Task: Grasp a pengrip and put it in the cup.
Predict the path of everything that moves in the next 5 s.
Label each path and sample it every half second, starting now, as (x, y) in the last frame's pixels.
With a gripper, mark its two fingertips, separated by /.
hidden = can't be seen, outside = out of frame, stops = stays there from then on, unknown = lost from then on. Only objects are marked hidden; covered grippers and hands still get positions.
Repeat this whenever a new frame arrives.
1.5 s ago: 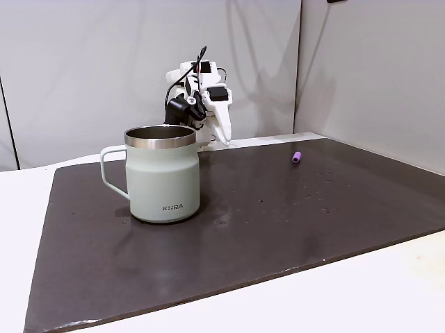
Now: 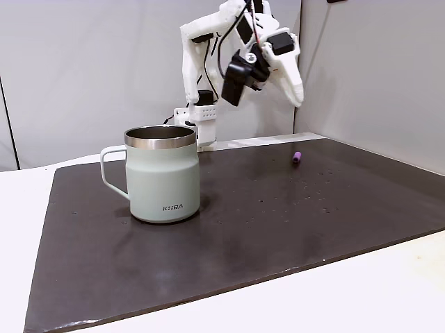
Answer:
purple pen grip: (297, 157) (297, 157) (296, 157) (294, 157) (292, 156) (285, 153) (260, 135) (236, 117) (195, 110) (161, 112) (160, 101)
white robot gripper: (295, 105)/(299, 107) (301, 122)/(304, 124) (304, 136)/(307, 139) (297, 143)/(302, 146) (291, 149)/(298, 153) (281, 151)/(289, 155) (256, 134)/(265, 136) (231, 116)/(241, 118) (190, 108)/(200, 110) (156, 111)/(165, 112) (154, 98)/(164, 101)

